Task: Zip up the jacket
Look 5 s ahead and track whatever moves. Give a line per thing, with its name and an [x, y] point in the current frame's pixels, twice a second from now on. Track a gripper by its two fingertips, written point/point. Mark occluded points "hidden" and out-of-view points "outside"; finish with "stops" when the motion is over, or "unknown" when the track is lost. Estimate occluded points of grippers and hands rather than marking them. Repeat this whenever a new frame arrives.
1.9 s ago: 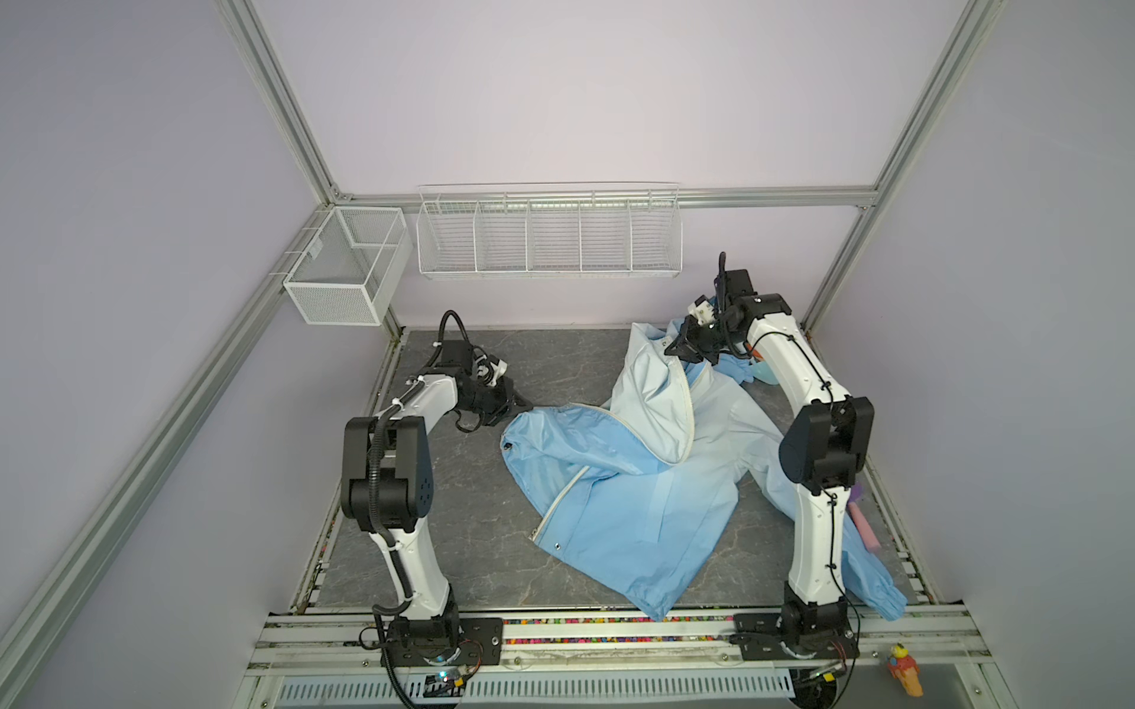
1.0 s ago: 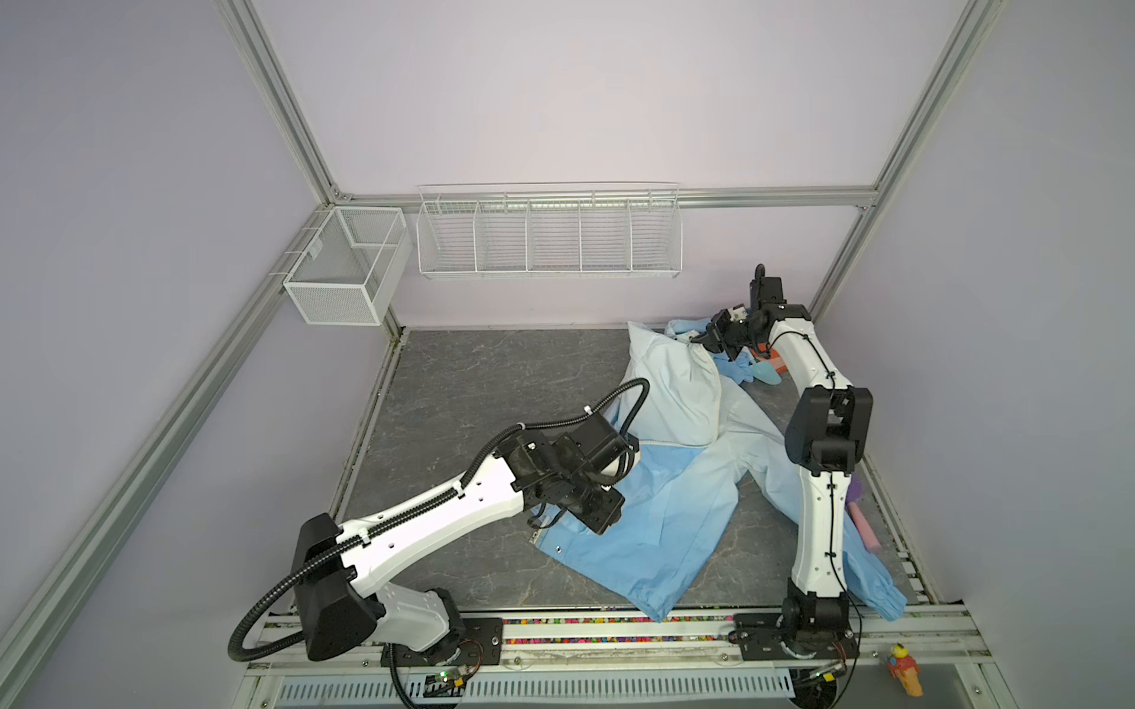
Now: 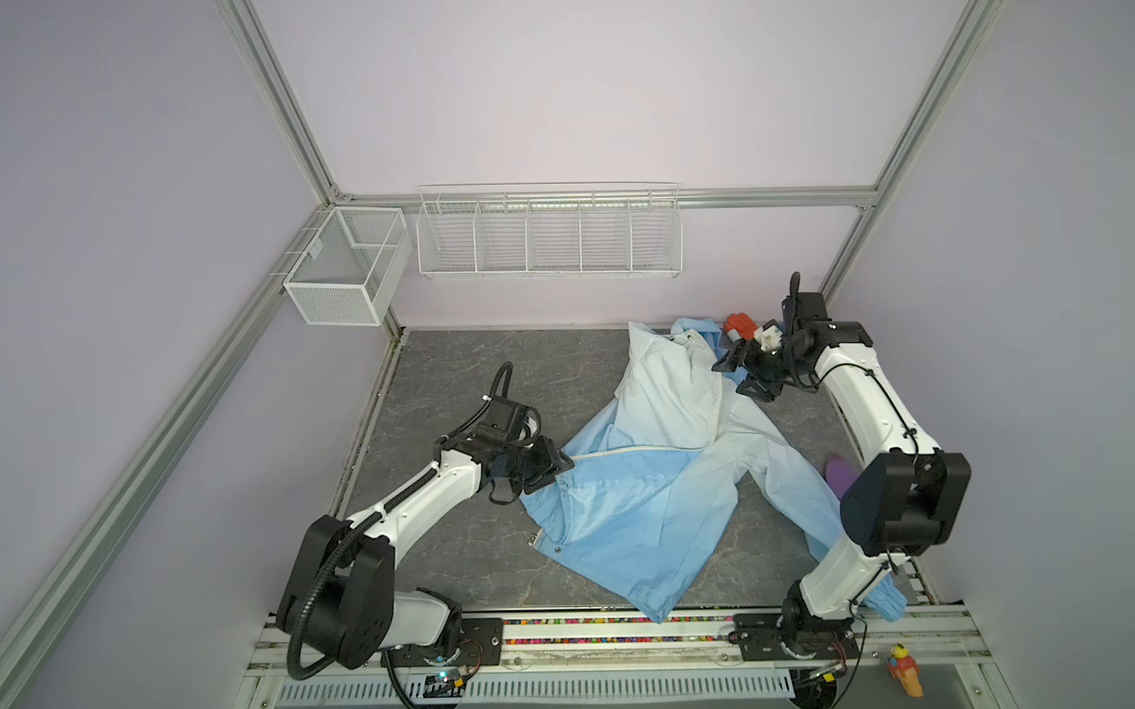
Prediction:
robot's left gripper: [554, 478]/[572, 465] [569, 471]/[575, 467] [676, 502]/[690, 512] [602, 548]/[624, 547] [586, 568]/[603, 548] [601, 572]/[618, 553] [598, 527]/[599, 526] [525, 454]/[527, 451] [551, 504]/[564, 488] [565, 517]/[579, 503] [590, 507]/[601, 498]
robot's right gripper: [713, 369]/[737, 390] [706, 393]/[730, 412] [704, 401]/[728, 420] [701, 439]/[725, 456] [690, 508]/[720, 527] [681, 516]/[703, 531] [672, 516]/[674, 518] [615, 453]/[616, 454] [614, 463]/[616, 464] [624, 460]/[625, 461] [627, 459]/[629, 460]

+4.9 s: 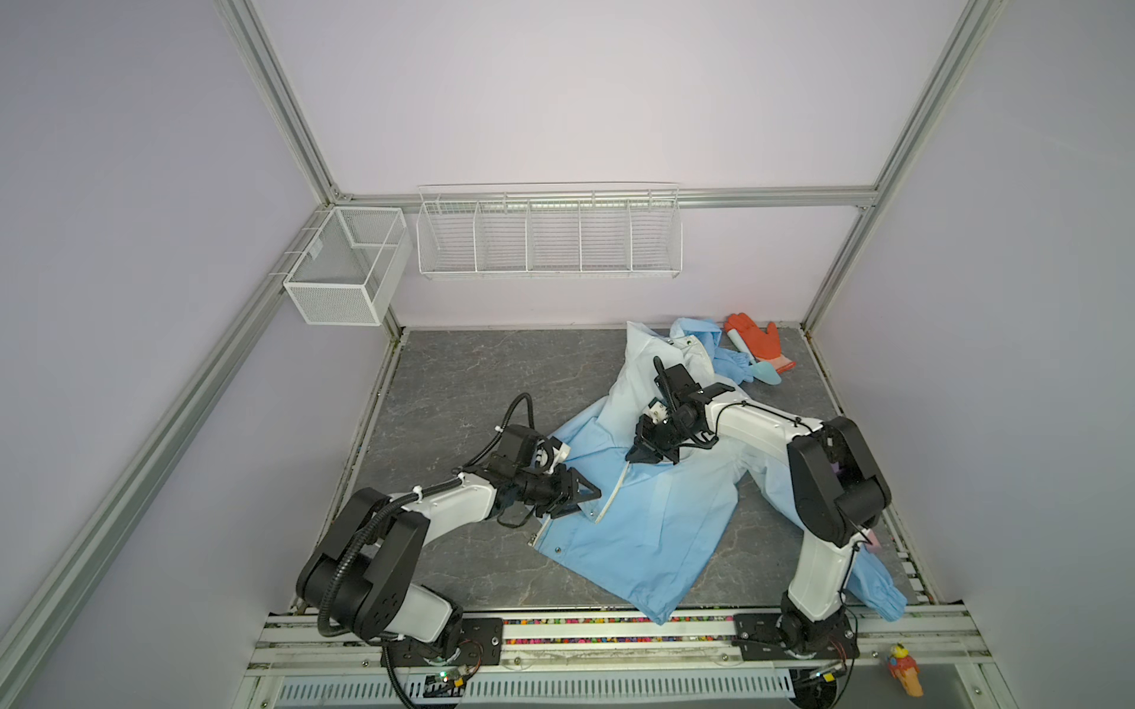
light blue and white jacket: [676, 468] [676, 468] [676, 468] [676, 468] [676, 468] [676, 466] [674, 464] [673, 434] [671, 413] stops
robot's left gripper: [588, 505]/[599, 495] [595, 514]/[608, 506] [598, 523]/[607, 517] [602, 524]/[610, 518] [607, 520]/[608, 519] [593, 450]/[594, 449] [581, 434]/[582, 434] [564, 443]/[565, 443] [563, 460]/[564, 459] [581, 465]/[582, 464] [589, 471]/[590, 470]
robot's right gripper: [627, 459]/[628, 460] [628, 459]/[630, 460] [629, 459]/[630, 460] [629, 458]/[630, 459] [629, 457]/[630, 458] [650, 455]/[676, 471] [688, 557]/[722, 576] [667, 455]/[668, 456] [681, 409]/[682, 409] [707, 411]/[734, 426] [653, 511]/[688, 526]

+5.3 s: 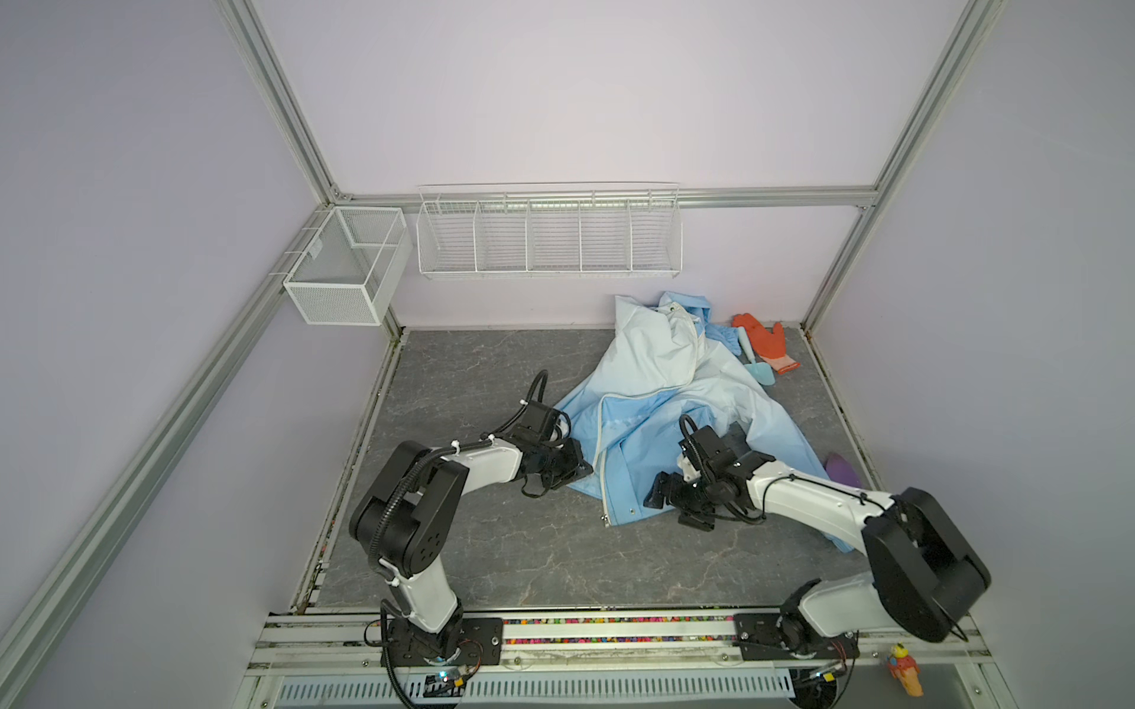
robot's right gripper: [645, 504]/[678, 520] [615, 496]/[641, 507] [585, 509]/[603, 516] [588, 512]/[600, 517] [588, 513]/[597, 517] [592, 509]/[603, 514] [587, 503]/[599, 508] [587, 509]/[597, 513] [586, 508]/[593, 511] stops

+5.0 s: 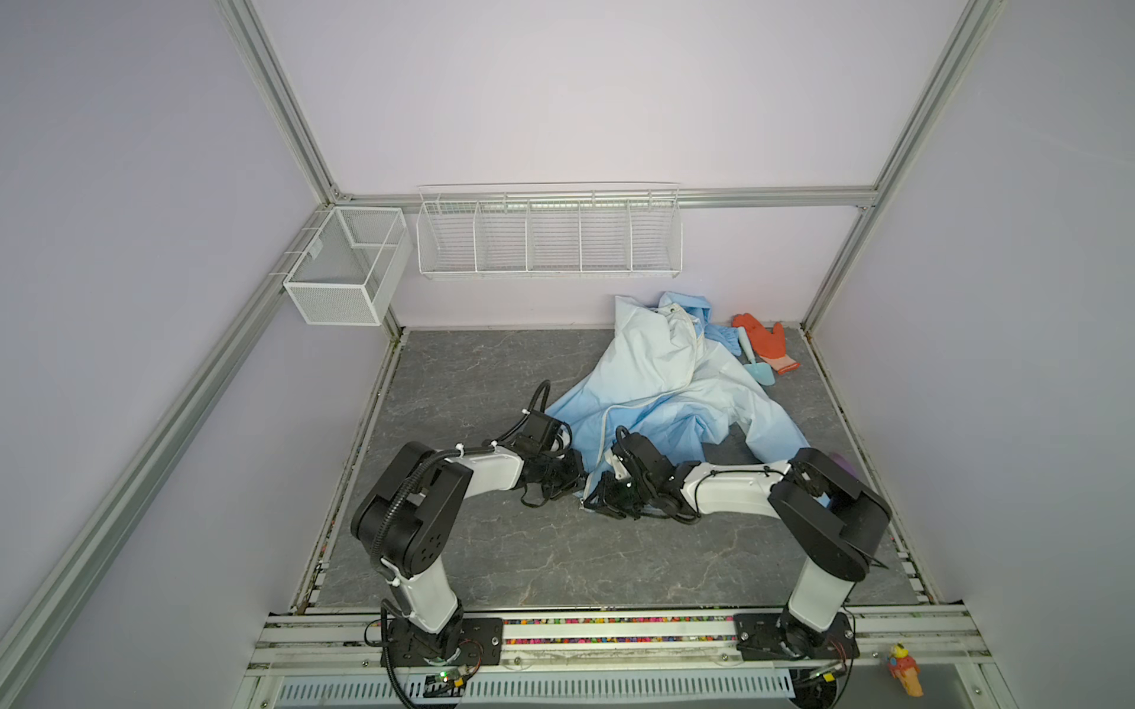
robot's left gripper: [591, 485]/[592, 484] [590, 485]/[591, 485] [577, 438]/[578, 437] [580, 396]/[581, 396] [594, 351]/[595, 351] [620, 336]/[620, 336] [627, 341]/[627, 341] [630, 343]/[631, 342] [631, 344]/[631, 343] [630, 336]/[631, 335] [633, 329]/[633, 329]
robot's right gripper: [584, 504]/[589, 507] [583, 499]/[584, 500] [623, 450]/[625, 451] [653, 424]/[654, 425] [628, 386]/[628, 386] [628, 371]/[628, 372] [638, 364]/[638, 365] [639, 364]/[639, 364] stops

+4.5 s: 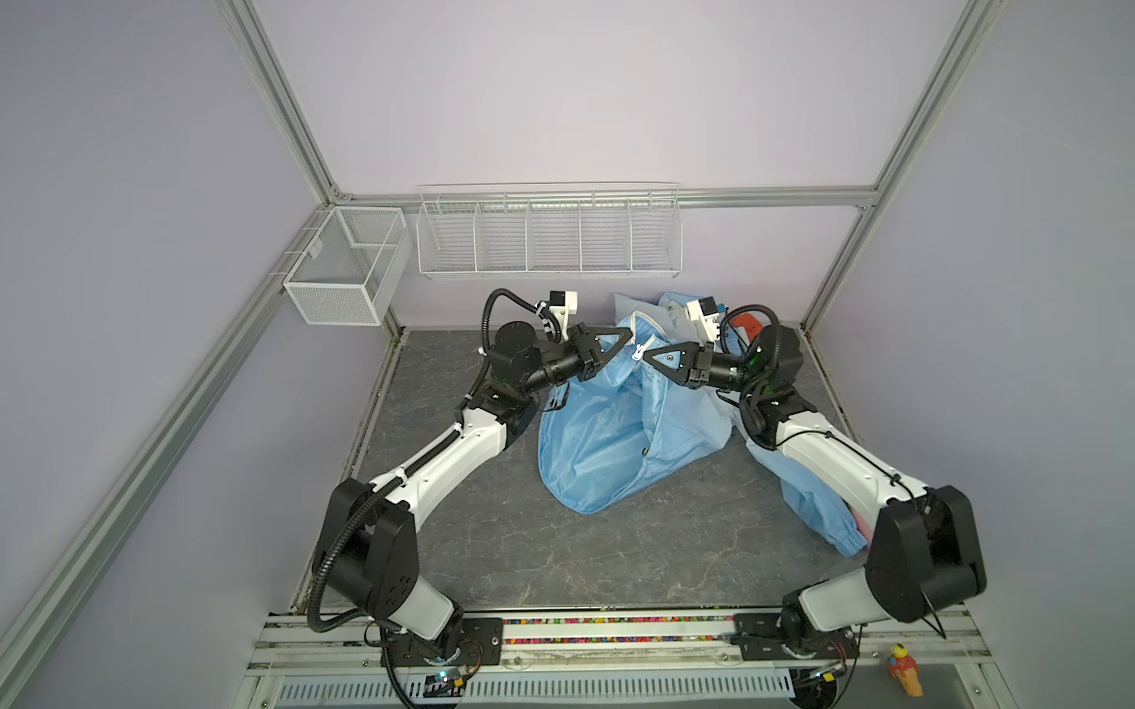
robot's left gripper: [630, 336]/[631, 335] [633, 330]/[633, 329] [634, 329]/[634, 329] [635, 331]/[635, 330] [636, 337]/[636, 336] [636, 348]/[636, 347] [635, 365]/[636, 365] [634, 384]/[635, 383] stops
robot's right gripper: [643, 356]/[643, 356] [641, 355]/[641, 356] [642, 349]/[641, 349] [644, 345]/[644, 346] [646, 343]/[645, 344] [647, 347]/[646, 347] [647, 365]/[647, 367] [665, 387]/[676, 396] [666, 387]/[679, 406] [648, 383]/[653, 424] [624, 359]/[624, 400]

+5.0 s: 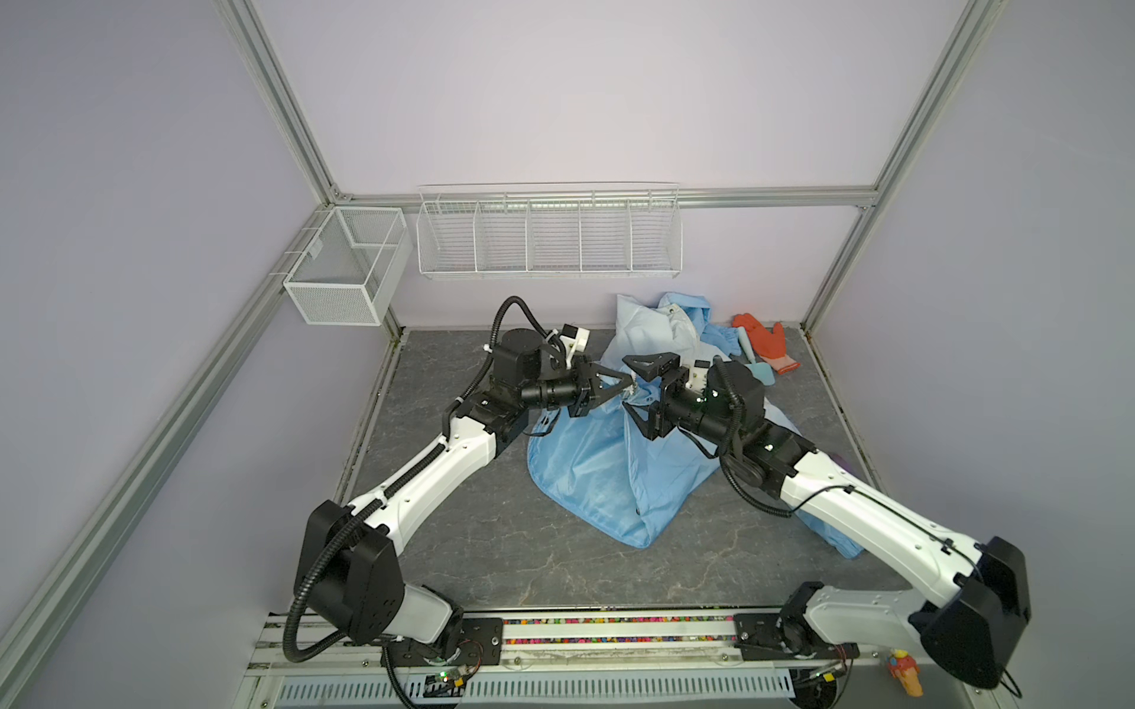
robot's right gripper: [624, 358]/[624, 399] [636, 363]/[635, 391] [641, 368]/[640, 380] [642, 367]/[642, 369] [638, 363]/[638, 364] [638, 363]/[638, 364] [634, 360]/[634, 362] [634, 358]/[634, 360] stops

